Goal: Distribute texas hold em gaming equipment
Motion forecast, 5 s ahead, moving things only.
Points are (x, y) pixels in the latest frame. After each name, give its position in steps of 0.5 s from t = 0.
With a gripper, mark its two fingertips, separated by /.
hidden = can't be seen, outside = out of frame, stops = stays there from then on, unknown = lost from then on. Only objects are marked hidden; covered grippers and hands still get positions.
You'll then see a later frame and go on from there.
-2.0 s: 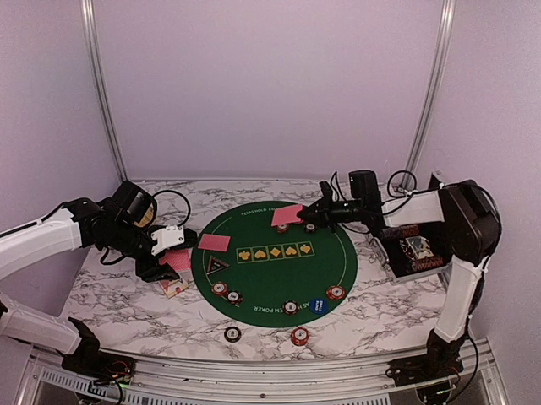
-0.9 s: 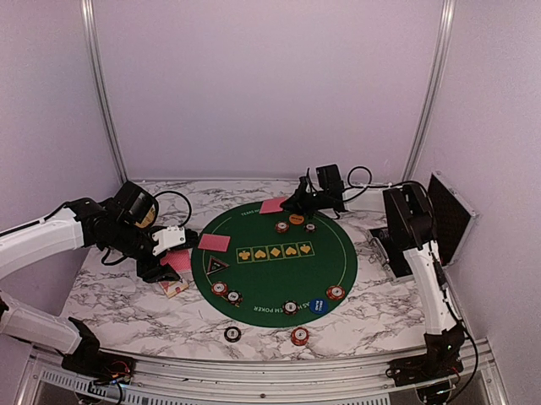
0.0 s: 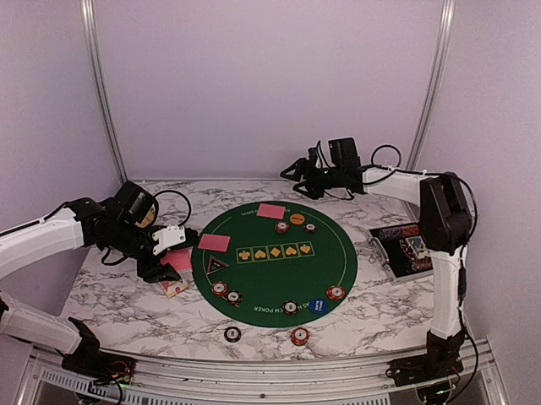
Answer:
deck of red-backed cards: (175, 261) (181, 254) (187, 247) (190, 249) (193, 252) stops
red-backed playing card: (175, 260) (181, 253) (187, 245) (190, 248) (193, 251) (194, 251) (195, 251) (199, 251) (201, 251) (204, 250) (214, 250)
robot's left gripper: (175, 255)/(179, 278) (180, 249)/(184, 271) (187, 242)/(191, 263) (189, 245)/(193, 266) (193, 249)/(196, 270) stops
robot's right gripper: (280, 176)/(292, 189) (229, 244)/(243, 257) (206, 251)/(219, 266) (199, 247)/(210, 263) (194, 248)/(204, 264) (185, 246)/(194, 263) (182, 252)/(192, 267) (193, 247)/(200, 259) (203, 244)/(208, 251) (210, 243)/(212, 246) (221, 242)/(222, 243)

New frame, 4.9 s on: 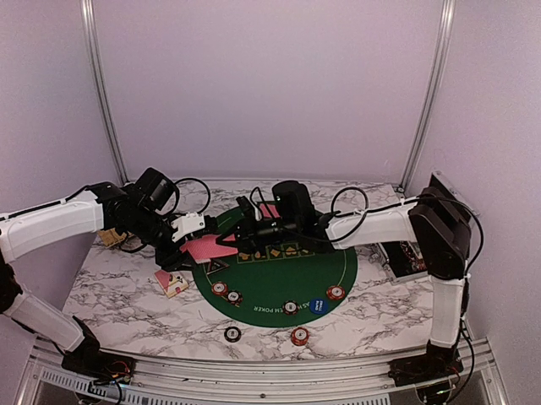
red-backed playing card: (206, 249) (240, 254) (271, 268) (291, 281) (293, 285) (296, 289) stops
robot's right gripper: (218, 241)/(219, 243) (241, 247)/(241, 247) (281, 259)/(281, 259) (291, 277)/(291, 277) (296, 282)/(301, 284) (297, 275)/(312, 280) (276, 257)/(295, 267) (216, 249)/(230, 264) (198, 246)/(210, 263) (192, 256)/(204, 273) (184, 252)/(194, 269)

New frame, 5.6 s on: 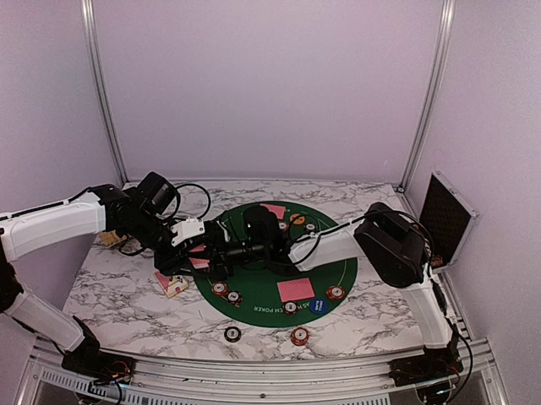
red-backed playing card: (194, 255) (196, 255) (199, 255) (200, 255) (200, 254) (200, 254) (200, 254) (201, 253) (215, 246) (221, 237) (216, 238)
robot's right gripper: (183, 254)/(192, 271) (195, 254)/(203, 268) (205, 252)/(209, 259) (211, 253)/(213, 257) (217, 247)/(217, 248) (220, 241)/(226, 254) (209, 253)/(212, 260) (210, 255)/(210, 256) (225, 251)/(225, 251) (235, 240)/(235, 240) (221, 235)/(221, 235)

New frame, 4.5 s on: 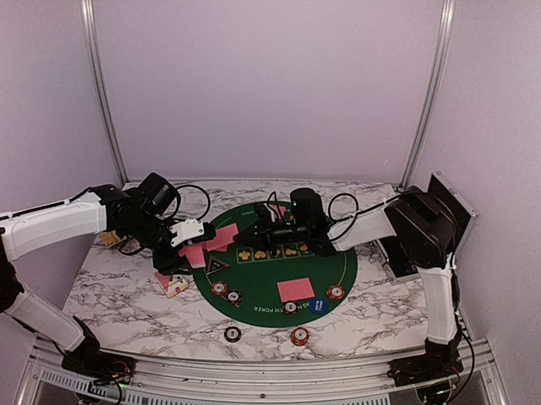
robot's right gripper: (235, 240)/(235, 240) (221, 235)/(221, 235) (222, 240)/(225, 243) (223, 234)/(237, 246) (229, 231)/(249, 245) (213, 248)/(228, 265) (196, 252)/(209, 271) (188, 251)/(199, 270) (180, 246)/(189, 264) (177, 248)/(185, 265) (185, 248)/(194, 264)

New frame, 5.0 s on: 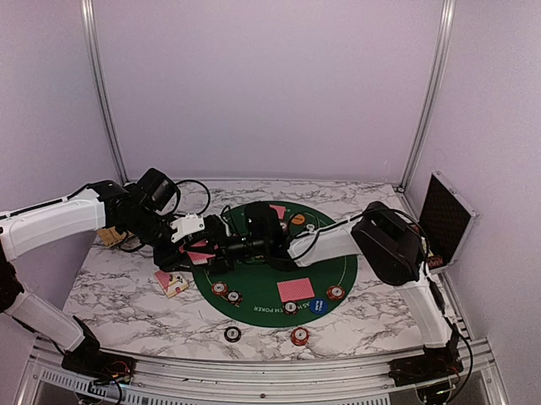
red-backed playing card: (199, 251) (203, 250) (203, 250) (203, 249) (203, 249) (205, 247) (213, 240) (228, 231) (248, 221) (267, 211) (273, 209)
robot's right gripper: (186, 248)/(194, 263) (196, 248)/(201, 257) (200, 247)/(207, 257) (206, 250)/(208, 254) (217, 246)/(217, 247) (213, 243)/(215, 248) (214, 248)/(215, 248) (259, 219)/(259, 219) (283, 196)/(283, 196) (281, 209)/(283, 211) (280, 201)/(292, 212)

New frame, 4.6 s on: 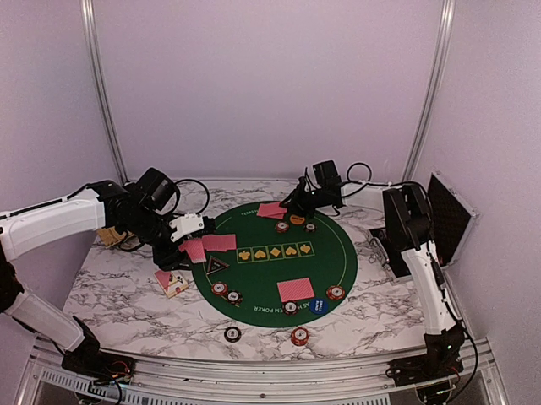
robot's right gripper: (281, 206)/(284, 210) (280, 194)/(296, 207) (305, 177)/(323, 194) (315, 189)/(330, 206) (239, 244)/(259, 253) (206, 259)/(225, 270) (199, 252)/(214, 267) (205, 260)/(220, 274) (195, 246)/(208, 261) (189, 249)/(200, 265) (180, 244)/(189, 261)

